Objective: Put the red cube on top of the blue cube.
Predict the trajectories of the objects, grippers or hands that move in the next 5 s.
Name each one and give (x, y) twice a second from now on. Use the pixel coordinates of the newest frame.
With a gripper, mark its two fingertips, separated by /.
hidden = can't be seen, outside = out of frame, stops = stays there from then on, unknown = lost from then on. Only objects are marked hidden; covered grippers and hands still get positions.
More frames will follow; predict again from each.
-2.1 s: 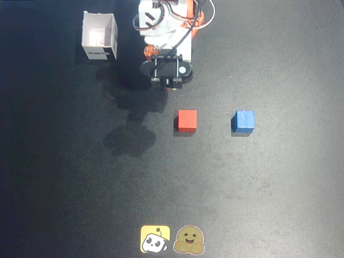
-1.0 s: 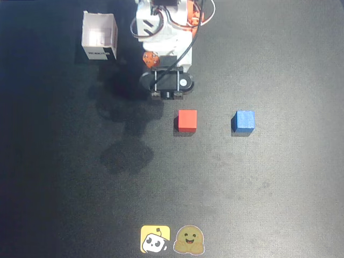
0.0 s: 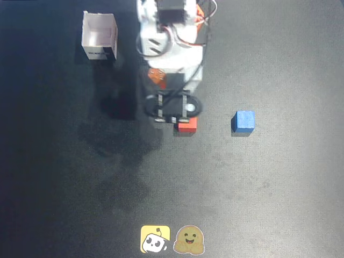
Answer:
red cube: (188, 121) (188, 121) (188, 121) (188, 121) hidden (188, 121) (188, 121) (188, 121) (188, 121) (188, 120) (190, 113)
gripper: (181, 101)/(180, 101) (189, 104)/(170, 102) (193, 104)/(167, 102) (196, 111)/(169, 109) (197, 117)/(172, 115) (199, 118)/(174, 116) (198, 119)/(175, 117) (198, 120)/(179, 119) (198, 120)/(184, 118) (197, 116)/(183, 115) (198, 112)/(183, 111)

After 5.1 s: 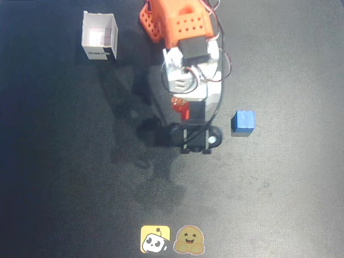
red cube: (190, 112) (207, 105) (225, 100) (243, 104) (250, 110) (251, 114) (250, 117) (248, 119) (246, 118) (246, 118) hidden
gripper: (199, 110)/(184, 110) (214, 103)/(198, 104) (232, 98)/(217, 99) (252, 102)/(237, 105) (258, 107)/(243, 110) (259, 112)/(244, 115) (258, 115)/(243, 117) (257, 116)/(242, 118) (254, 115)/(239, 117) (255, 116)/(231, 118) (257, 114)/(236, 117)

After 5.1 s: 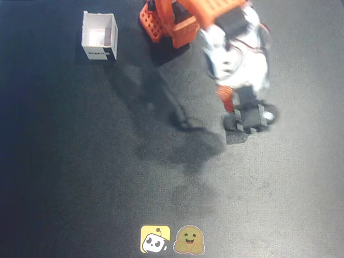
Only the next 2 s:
gripper: (250, 112)/(238, 114) (195, 102)/(195, 102) (173, 96)/(173, 96) (174, 89)/(174, 89) unknown

